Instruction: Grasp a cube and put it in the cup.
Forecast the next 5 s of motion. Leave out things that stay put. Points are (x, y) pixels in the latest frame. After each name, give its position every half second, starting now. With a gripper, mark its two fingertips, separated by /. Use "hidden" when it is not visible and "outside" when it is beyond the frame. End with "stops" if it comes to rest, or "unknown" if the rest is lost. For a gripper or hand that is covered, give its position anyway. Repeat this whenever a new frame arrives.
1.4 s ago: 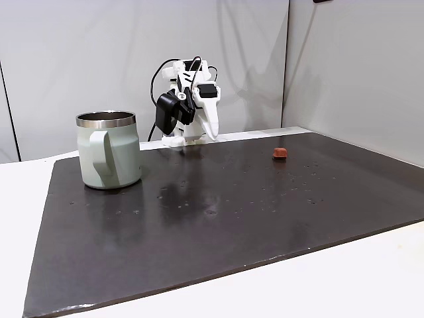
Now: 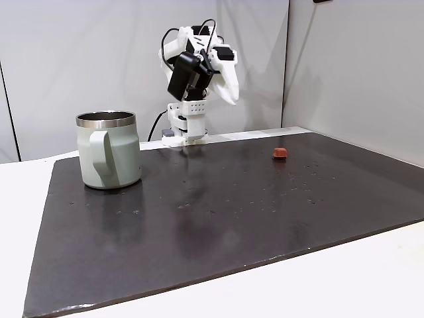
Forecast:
gripper: (238, 103)/(238, 103) (266, 98)/(266, 98) (281, 108)/(281, 108) (280, 120)/(280, 120) (280, 123)/(288, 123) (278, 128)/(298, 129) (268, 137)/(288, 141) (267, 147)/(287, 153) (268, 153)/(289, 159) (273, 154)/(293, 160) (274, 155)/(286, 158)

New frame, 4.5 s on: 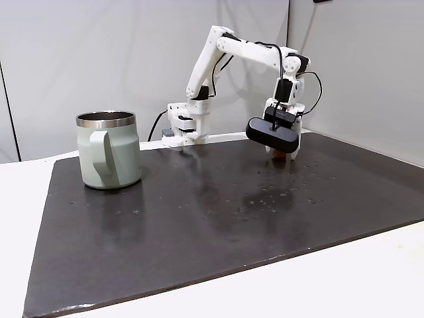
red cube: (280, 154) (280, 154) (279, 149) (279, 132) (280, 97) (263, 74) (195, 56) (150, 58) (127, 72) (104, 87) hidden
gripper: (273, 154)/(293, 160) (274, 155)/(286, 158) (274, 155)/(281, 156) (280, 136)/(288, 137) (282, 102)/(290, 101) (263, 80)/(271, 77) (201, 67)/(205, 62) (132, 52)/(131, 45) (107, 65)/(105, 59) (103, 91)/(101, 89) (104, 100)/(102, 99)

